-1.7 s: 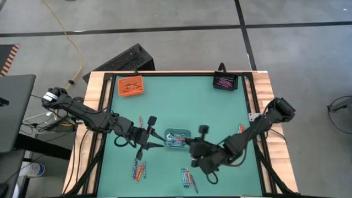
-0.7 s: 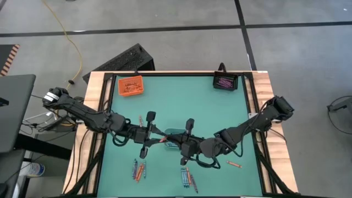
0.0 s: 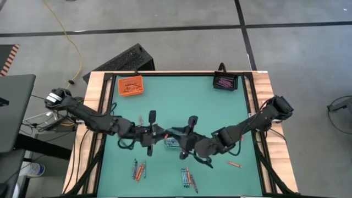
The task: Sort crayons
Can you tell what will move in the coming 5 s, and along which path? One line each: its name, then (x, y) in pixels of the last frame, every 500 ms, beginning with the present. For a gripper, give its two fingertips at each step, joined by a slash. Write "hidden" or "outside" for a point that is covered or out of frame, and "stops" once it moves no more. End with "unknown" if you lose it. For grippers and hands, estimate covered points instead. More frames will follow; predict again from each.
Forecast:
orange crayon: (167, 135) (140, 107) (129, 92) (129, 88) hidden (130, 87) (130, 87) (130, 87) (130, 87) (130, 87) hidden
orange crayon: (140, 123) (140, 123) (140, 123) (140, 123) (140, 123) (140, 123) (140, 123) (140, 123) (140, 122) (140, 121) (146, 116)
robot's left gripper: (172, 134)/(172, 134) (160, 94)/(160, 95) (139, 81)/(139, 81) (129, 82)/(130, 84) (129, 86)/(131, 90) (137, 111)/(139, 114) (139, 114)/(142, 116) (139, 118)/(143, 120) (140, 119)/(141, 119) (142, 117)/(142, 117) (149, 106)/(149, 106)
robot's right gripper: (170, 132)/(171, 127) (190, 135)/(194, 127) (204, 158)/(206, 150) (205, 162)/(208, 154) stops

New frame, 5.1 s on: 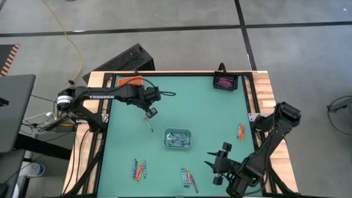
orange crayon: (147, 114) (150, 115) (150, 116) (149, 117) (146, 117) (146, 114) (145, 110) hidden (132, 86) (131, 86) hidden
robot's left gripper: (148, 103)/(148, 103) (144, 113)/(144, 114) (151, 110)/(152, 113) (152, 110)/(153, 114) (149, 112)/(151, 115) (151, 113)/(151, 113) (149, 108)/(149, 108) (146, 95)/(146, 95) (139, 85)/(139, 85) (134, 81)/(134, 81) (132, 79)/(133, 81)

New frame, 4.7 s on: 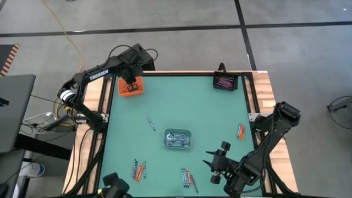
teal crayon: (151, 124) (151, 124) (151, 124) hidden (151, 124) (151, 124) (152, 122) (158, 123) (168, 128) (176, 137) (177, 142)
robot's left gripper: (133, 80)/(133, 81) (134, 81)/(135, 84) (148, 107)/(147, 110) (152, 121)/(150, 125) (150, 120)/(148, 124) (149, 121)/(148, 123) (149, 121)/(149, 121) (154, 121)/(154, 121) (169, 128)/(169, 128) (176, 136)/(176, 136) (176, 141)/(176, 141)
robot's right gripper: (203, 160)/(206, 152) (203, 160)/(205, 152) (202, 158)/(204, 150) (200, 158)/(203, 151) (199, 159)/(202, 151) (199, 158)/(201, 151) (198, 157)/(200, 150) (194, 150)/(197, 143) (191, 141)/(195, 134) (180, 145)/(183, 138) (174, 149)/(177, 141)

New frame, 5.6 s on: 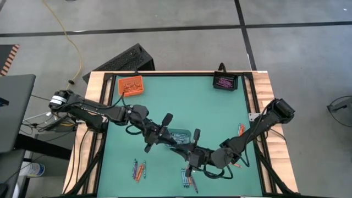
teal crayon: (175, 146) (172, 148) (173, 140) (174, 139) stops
robot's left gripper: (176, 143)/(176, 143) (170, 131)/(167, 137) (147, 142)/(144, 148) (160, 156)/(157, 163) (158, 159)/(155, 167) (158, 159)/(155, 167) (160, 157)/(157, 164) (163, 156)/(160, 163) stops
robot's right gripper: (172, 148)/(172, 147) (172, 147)/(172, 147) (172, 139)/(172, 139) (172, 137)/(172, 137) (176, 138)/(176, 138) (178, 140)/(179, 132) (215, 154)/(217, 147) (237, 165)/(239, 160) (238, 166)/(240, 161) (236, 167)/(238, 163) (235, 164)/(236, 164)

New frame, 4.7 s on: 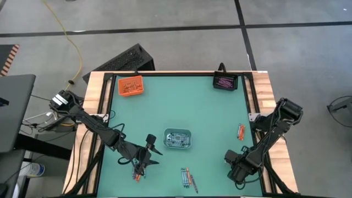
orange crayon: hidden hidden (210, 156) (199, 153) (184, 151) (175, 147) (171, 145) (167, 143) (159, 132) (145, 110) (130, 88)
robot's left gripper: (163, 155)/(159, 163) (162, 155)/(159, 163) (163, 148)/(162, 156) (166, 146)/(165, 154) (173, 145)/(171, 153) (171, 144)/(170, 152) (171, 143)/(170, 149) (171, 146)/(171, 146) (172, 125)/(172, 125) (146, 83)/(146, 84) (138, 79)/(138, 79)
robot's right gripper: (236, 167)/(238, 164) (234, 164)/(234, 163) (216, 158)/(216, 158) (203, 153)/(203, 153) (185, 152)/(185, 152) (175, 149)/(175, 149) (170, 143)/(170, 143) (171, 142)/(171, 142) (181, 138)/(182, 129) (195, 149)/(196, 140) (203, 157)/(204, 148)

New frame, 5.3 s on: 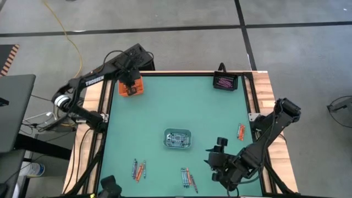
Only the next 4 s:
purple crayon: (194, 184) (194, 184) (194, 184) (194, 184) (194, 184) (195, 183) (198, 181) (201, 179) (205, 178)
robot's left gripper: (133, 83)/(133, 83) (132, 83)/(132, 84) (132, 82)/(133, 85) (141, 88)/(142, 92) (153, 99)/(153, 102) (163, 108)/(162, 112) (166, 117)/(165, 121) (166, 120)/(165, 124) (166, 123)/(165, 127)
robot's right gripper: (204, 159)/(205, 150) (214, 155)/(218, 147) (214, 172)/(216, 164) (201, 186)/(202, 177) (196, 188)/(197, 182) (194, 189)/(196, 184) (200, 184)/(202, 178) (204, 182)/(204, 181) (208, 178)/(208, 178)

